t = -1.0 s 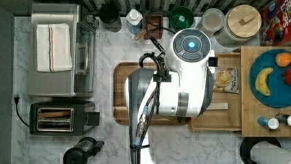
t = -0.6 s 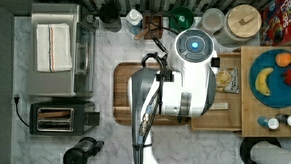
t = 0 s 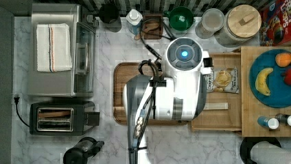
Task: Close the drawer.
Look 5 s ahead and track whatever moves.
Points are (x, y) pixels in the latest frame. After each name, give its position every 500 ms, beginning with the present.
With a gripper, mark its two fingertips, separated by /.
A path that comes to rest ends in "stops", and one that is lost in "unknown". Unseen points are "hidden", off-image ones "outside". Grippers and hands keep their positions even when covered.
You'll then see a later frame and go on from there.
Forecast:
wooden drawer with black handle: (215, 91) (215, 91) (215, 91) (215, 91) (215, 91) (215, 91) (215, 91) (221, 91) (228, 91) (244, 91) (258, 92)
bag of potato chips: (218, 80) (218, 80) (218, 80) (218, 80) (218, 80) (218, 80) (218, 80) (224, 80) (231, 80) (247, 80) hidden
small cream-coloured bar: (215, 106) (215, 106) (215, 106) (215, 106) (215, 106) (215, 106) (215, 106) (221, 106) (228, 106) (244, 107) hidden
gripper: (180, 79)/(167, 70) (163, 85)/(142, 80) (150, 87)/(132, 87) (148, 88)/(143, 88) (155, 90)/(151, 90) (167, 91)/(164, 91) (179, 83)/(175, 83) (185, 82)/(181, 83) (192, 82)/(188, 83) (205, 80)/(202, 81) (225, 78)/(221, 79)

